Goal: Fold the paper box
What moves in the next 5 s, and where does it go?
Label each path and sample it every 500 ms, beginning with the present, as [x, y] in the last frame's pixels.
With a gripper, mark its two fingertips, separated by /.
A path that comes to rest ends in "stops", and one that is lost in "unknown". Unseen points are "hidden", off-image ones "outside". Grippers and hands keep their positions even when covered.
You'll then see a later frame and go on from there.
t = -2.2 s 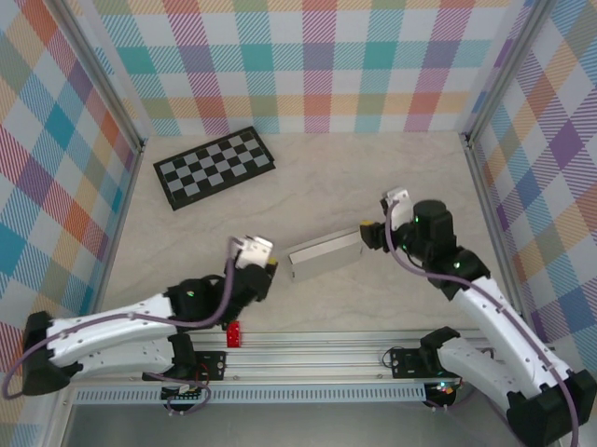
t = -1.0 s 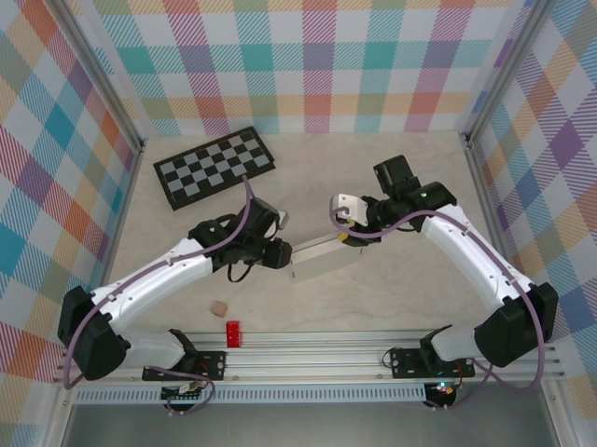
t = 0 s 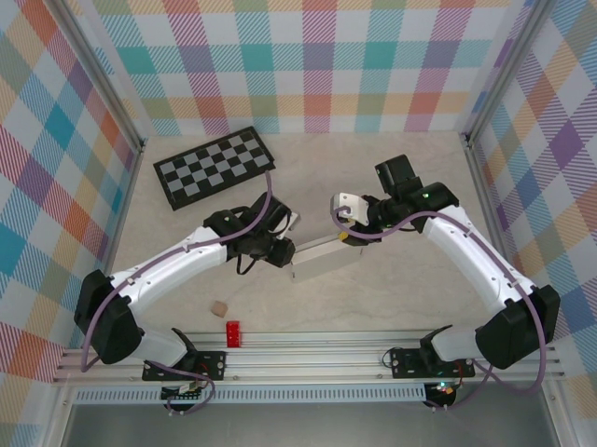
white paper box: [324, 255] [323, 254] [320, 252] [319, 251] [320, 250] [320, 250] [322, 247] [325, 239] [326, 239] [324, 241] [323, 243]
robot's left gripper: [282, 251]/[288, 254] [285, 252]/[285, 252] [277, 247]/[277, 247] [278, 247]/[278, 247] [280, 248]/[280, 248] [280, 248]/[280, 248] [281, 244]/[281, 244] [287, 232]/[287, 232] [288, 229]/[288, 229] [288, 231]/[288, 231] [285, 234]/[285, 234]
robot's right gripper: [340, 236]/[340, 222] [341, 234]/[342, 221] [358, 237]/[361, 227] [360, 236]/[362, 227] [358, 228]/[360, 218] [358, 232]/[360, 224] [360, 227]/[360, 227] [363, 212]/[363, 212] [363, 222]/[363, 222] stops

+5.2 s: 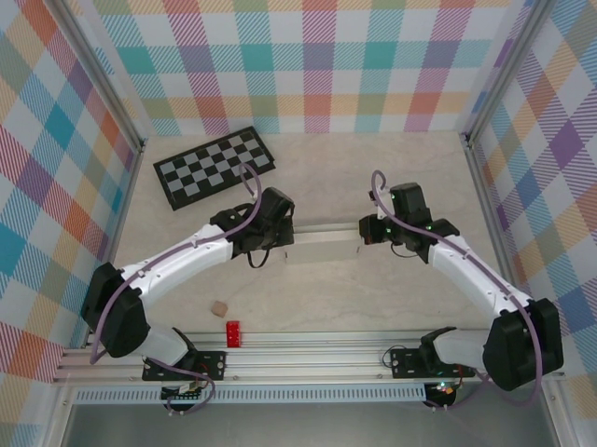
white paper box: [323, 244] [324, 246] [324, 247] [324, 247] [323, 245] [322, 244] [321, 245] [319, 249] [313, 255] [307, 261] [307, 261]
robot's left gripper: [284, 233]/[284, 233] [285, 235]/[285, 235] [286, 237]/[286, 237] [287, 237]/[287, 237] [281, 236]/[281, 236] [279, 234]/[279, 234] [279, 235]/[279, 235] [283, 234]/[283, 234] [266, 242]/[275, 244] [271, 240]/[278, 241] [250, 257]/[257, 253]
robot's right gripper: [360, 226]/[360, 226] [362, 229]/[362, 229] [365, 236]/[365, 236] [366, 241]/[366, 241] [370, 253]/[376, 252] [366, 221]/[366, 221] [334, 215]/[334, 215] [338, 237]/[338, 237] [346, 234]/[346, 234] [348, 241]/[348, 241] [330, 249]/[340, 244]

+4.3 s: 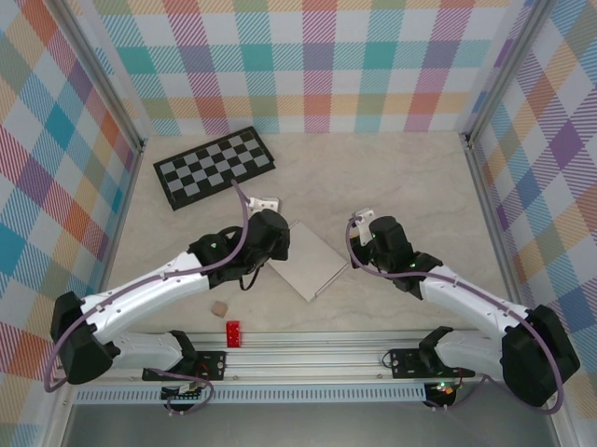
white paper box: [307, 261] [307, 261] [307, 261] [307, 261] [307, 261] [308, 261] [310, 260] [311, 259] [314, 256] [316, 254] [317, 250]
robot's left gripper: [274, 232]/[283, 233] [252, 243]/[257, 242] [260, 258]/[266, 253] [274, 259]/[277, 256] [275, 260]/[278, 258] [275, 264]/[278, 262] [278, 264]/[281, 263] [282, 262]/[284, 260] [286, 255]/[289, 254] [290, 252]/[293, 251] [292, 246]/[293, 243]
robot's right gripper: [349, 240]/[349, 240] [334, 236]/[336, 235] [324, 242]/[334, 238] [329, 239]/[337, 236] [330, 240]/[337, 239] [325, 244]/[332, 244] [323, 250]/[330, 249] [323, 249]/[329, 250] [325, 249]/[332, 249] stops

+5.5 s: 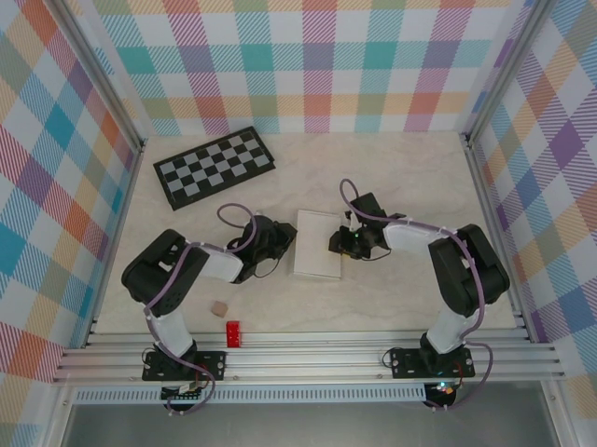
white paper box: [318, 246] [314, 252] [310, 254] [310, 254] [310, 254] [311, 253] [300, 249] stops
robot's left gripper: [296, 234]/[298, 232] [289, 245]/[291, 242] [283, 250]/[283, 250] [268, 292]/[281, 279] [283, 287]/[294, 273] [295, 284]/[305, 269] [292, 279]/[304, 266] [238, 253]/[249, 238] [250, 202]/[260, 190] [274, 211]/[286, 201] [262, 238]/[275, 227]
robot's right gripper: [329, 251]/[337, 253] [328, 254]/[336, 257] [324, 255]/[332, 257] [324, 255]/[333, 257] [324, 255]/[332, 257] [324, 252]/[333, 253] [314, 245]/[322, 244] [311, 217]/[320, 214] [327, 269]/[337, 268] [318, 269]/[328, 271] [323, 245]/[333, 247]

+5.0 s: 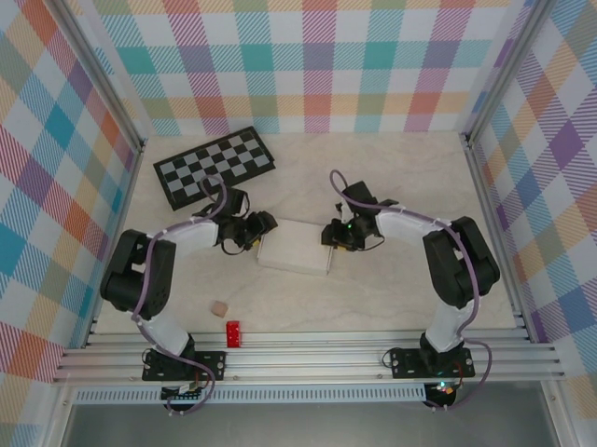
robot's left gripper: [262, 239]/[275, 228] [241, 250]/[258, 243] [266, 240]/[276, 273] [271, 240]/[274, 273] [273, 248]/[273, 279] [274, 254]/[273, 271] [274, 254]/[272, 270] [257, 198]/[276, 228] [261, 175]/[287, 179] [279, 210]/[293, 211] [279, 220]/[290, 221]
robot's right gripper: [324, 244]/[334, 246] [328, 225]/[348, 215] [340, 265]/[338, 230] [337, 270]/[331, 237] [333, 262]/[328, 231] [331, 265]/[326, 234] [331, 264]/[326, 232] [344, 230]/[352, 195] [336, 212]/[358, 184] [326, 280]/[356, 273] [310, 288]/[341, 279]

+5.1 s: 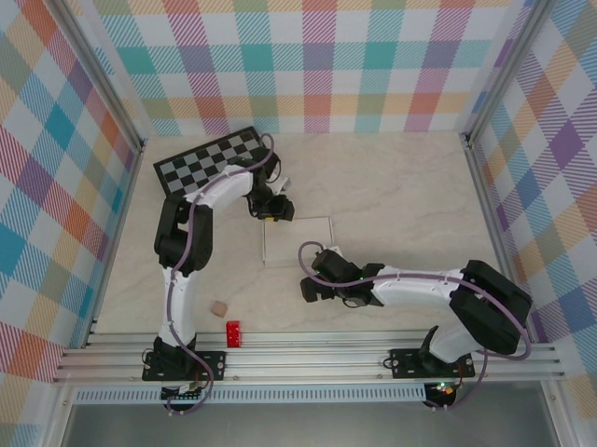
robot's left gripper: [278, 221]/[290, 221] [287, 221]/[299, 221] [290, 225]/[300, 225] [291, 218]/[300, 219] [291, 215]/[300, 216] [293, 216]/[304, 216] [293, 205]/[309, 204] [261, 188]/[289, 189] [184, 230]/[215, 224] [182, 226]/[213, 220] [194, 222]/[224, 220]
robot's right gripper: [308, 287]/[338, 278] [295, 281]/[326, 273] [294, 277]/[325, 268] [284, 269]/[315, 260] [283, 261]/[314, 256] [292, 261]/[323, 258] [294, 259]/[328, 255] [330, 237]/[365, 230] [395, 207]/[428, 210] [404, 216]/[434, 221] [394, 216]/[423, 216]

